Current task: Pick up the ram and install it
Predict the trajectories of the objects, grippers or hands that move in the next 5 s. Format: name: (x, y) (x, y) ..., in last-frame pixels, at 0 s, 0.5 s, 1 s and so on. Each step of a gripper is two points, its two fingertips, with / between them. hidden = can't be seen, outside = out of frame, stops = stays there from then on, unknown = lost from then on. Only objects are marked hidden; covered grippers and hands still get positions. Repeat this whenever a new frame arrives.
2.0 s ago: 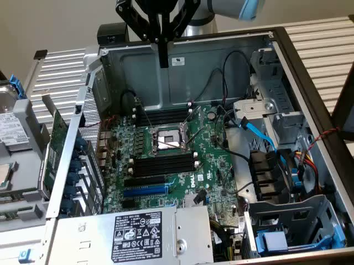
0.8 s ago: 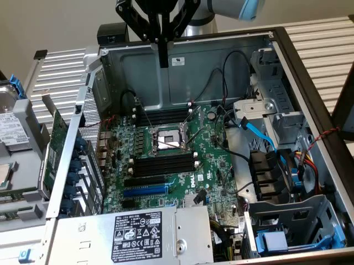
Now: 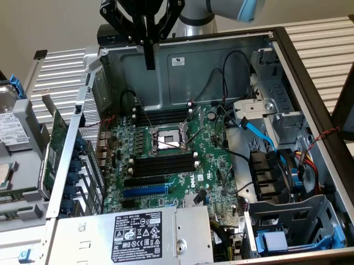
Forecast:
black two-finger gripper: (149, 70)/(153, 70) (140, 72)/(145, 72) (132, 74)/(137, 74) (124, 76)/(128, 76) (115, 78)/(120, 78) (105, 82)/(109, 81) (92, 84)/(97, 84) (79, 87)/(83, 87) (65, 90)/(69, 89) (51, 93)/(55, 93) (37, 96)/(41, 96)

